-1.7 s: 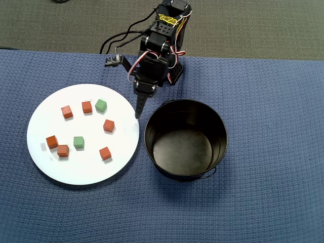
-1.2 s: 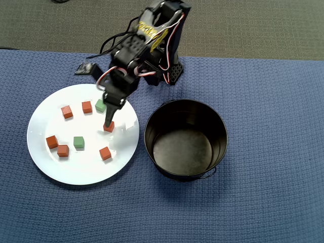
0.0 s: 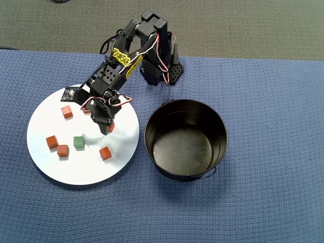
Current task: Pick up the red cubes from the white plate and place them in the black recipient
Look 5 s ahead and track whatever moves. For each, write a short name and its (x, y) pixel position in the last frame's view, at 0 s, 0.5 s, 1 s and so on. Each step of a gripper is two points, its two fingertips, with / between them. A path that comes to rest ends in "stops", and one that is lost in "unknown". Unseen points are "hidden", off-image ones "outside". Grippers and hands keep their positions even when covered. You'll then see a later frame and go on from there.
red cube: (109, 126) (124, 127) (139, 130) (155, 135) (171, 140) (171, 140) (171, 140) (171, 140) (172, 132) (172, 128) (172, 128)
red cube: (105, 153) (105, 153) (105, 153) (105, 153) (105, 153) (105, 153) (101, 148) (115, 138) (173, 155) (197, 159) (195, 155)
gripper: (111, 122)/(109, 129) (106, 121)/(106, 122) (157, 131)/(157, 133) (145, 134)/(144, 148) (105, 141)/(103, 152) (100, 142)/(107, 152) (95, 150)/(96, 152) (105, 139)/(105, 140) (160, 129)/(168, 138) (104, 113)/(109, 126) (78, 106)/(83, 118)

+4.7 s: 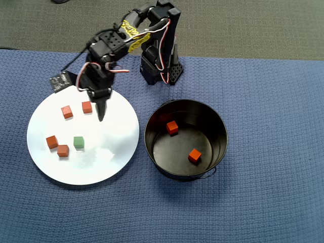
red cube: (87, 107) (87, 107) (87, 107) (95, 108) (135, 119) (174, 131) (206, 144) (206, 148) stops
red cube: (67, 112) (67, 112) (67, 112) (67, 112) (67, 112) (67, 112) (67, 112) (67, 112) (67, 112) (67, 111) (92, 116)
gripper: (91, 105)/(97, 118) (78, 106)/(83, 117) (80, 104)/(83, 112) (83, 105)/(83, 107) (86, 118)/(86, 120) (161, 123)/(167, 131) (95, 112)/(97, 126) (73, 102)/(77, 114) (72, 104)/(73, 114) (64, 106)/(64, 115) (65, 108)/(65, 109)

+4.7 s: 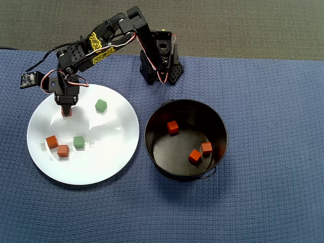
red cube: (66, 111) (109, 120) (152, 128) (185, 133) (201, 134) stops
red cube: (63, 151) (63, 151) (63, 151) (63, 151) (63, 151) (63, 151) (63, 151) (63, 149) (63, 147) (62, 142) (90, 134)
gripper: (65, 108)/(65, 111) (68, 108)/(68, 110) (138, 124)/(139, 126) (129, 119)/(134, 134) (87, 124)/(84, 139) (75, 136)/(71, 151) (69, 139)/(70, 154) (65, 144)/(65, 157) (63, 146)/(62, 156) (59, 141)/(59, 143) (81, 128)/(80, 130)

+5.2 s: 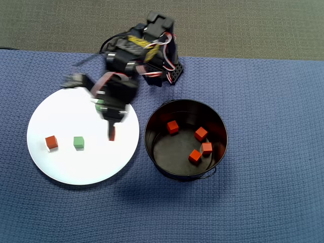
red cube: (195, 156) (199, 153) (196, 146) (196, 146) (196, 146) (196, 146) (196, 146) (196, 146) (196, 146) (196, 146) (199, 143)
red cube: (111, 133) (199, 166) (206, 160) stops
red cube: (52, 142) (52, 142) (52, 142) (52, 142) (52, 142) (52, 142) (51, 139) (49, 133) (47, 127) (130, 134) (193, 155)
gripper: (115, 133)/(115, 135) (142, 127)/(148, 147) (70, 125)/(65, 144) (53, 131)/(48, 149) (56, 129)/(58, 144) (49, 133)/(51, 146) (50, 133)/(51, 143) (51, 133)/(51, 135) (51, 126)/(50, 128) (136, 135)/(136, 136) (144, 129)/(147, 141)

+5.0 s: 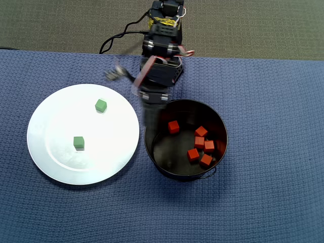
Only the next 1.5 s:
gripper: (144, 129)/(147, 141) (122, 117)/(121, 117) (148, 114)/(148, 115) (150, 113)/(150, 113)

